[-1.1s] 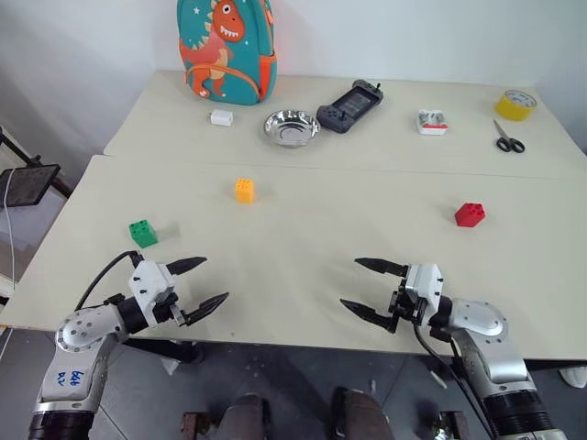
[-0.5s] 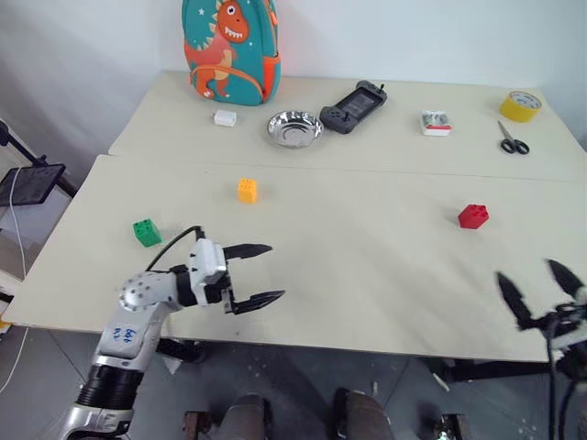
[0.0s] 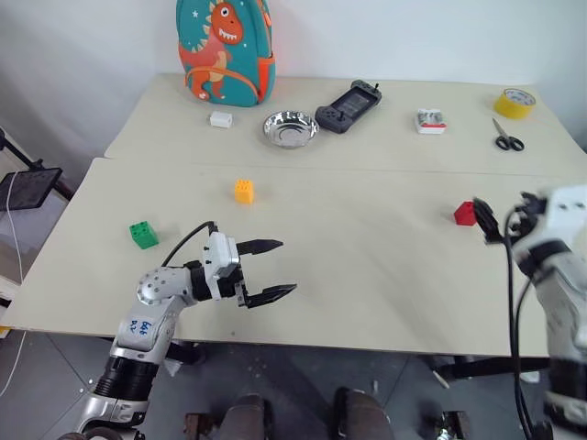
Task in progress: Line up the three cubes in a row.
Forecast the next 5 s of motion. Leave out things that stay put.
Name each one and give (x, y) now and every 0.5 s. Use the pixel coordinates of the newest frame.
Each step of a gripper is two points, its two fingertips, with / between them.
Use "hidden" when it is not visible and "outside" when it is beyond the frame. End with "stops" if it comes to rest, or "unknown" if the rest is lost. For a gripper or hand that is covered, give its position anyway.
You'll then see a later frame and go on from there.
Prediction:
red cube block: (468, 214) (470, 212) (404, 235) (356, 252) (347, 252) (342, 253) (347, 254) (348, 254) (349, 255) (344, 254) (340, 253)
green cube block: (144, 235) (143, 234) (139, 236) (138, 236) (138, 236) (139, 236) (144, 233) (153, 205) (207, 177) (233, 204) (260, 231)
left gripper: (283, 243)/(297, 285) (278, 247)/(291, 288) (266, 248)/(280, 289) (219, 255)/(242, 286) (152, 265)/(189, 281) (90, 278)/(136, 273) (116, 241)/(157, 225) (137, 207)/(167, 203) (195, 174)/(210, 190) (216, 189)/(229, 212) (236, 204)/(247, 234)
right gripper: (523, 192)/(474, 198) (483, 197)/(460, 203) (408, 224)/(400, 238) (366, 234)/(360, 259) (371, 226)/(360, 262) (368, 223)/(352, 267) (355, 231)/(342, 277) (362, 236)/(348, 280) (383, 238)/(364, 280) (384, 234)/(364, 276) (384, 230)/(364, 273)

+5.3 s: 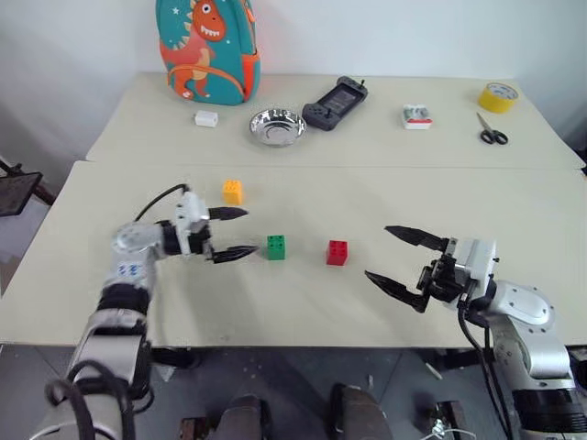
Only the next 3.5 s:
yellow cube block: (232, 192) (235, 191) (239, 190) (240, 191) (227, 215) (230, 244) (239, 250) (234, 252)
left gripper: (249, 213)/(259, 247) (225, 209)/(245, 234) (225, 195)/(251, 209) (226, 189)/(251, 196) (218, 212)/(232, 222) (224, 236)/(232, 254) (236, 238)/(239, 268) (227, 234)/(229, 269)
right gripper: (384, 227)/(364, 271) (385, 220)/(363, 261) (389, 214)/(364, 253) (391, 213)/(364, 250) (393, 222)/(368, 261) (400, 241)/(379, 283) (407, 250)/(390, 294) (413, 241)/(401, 287)

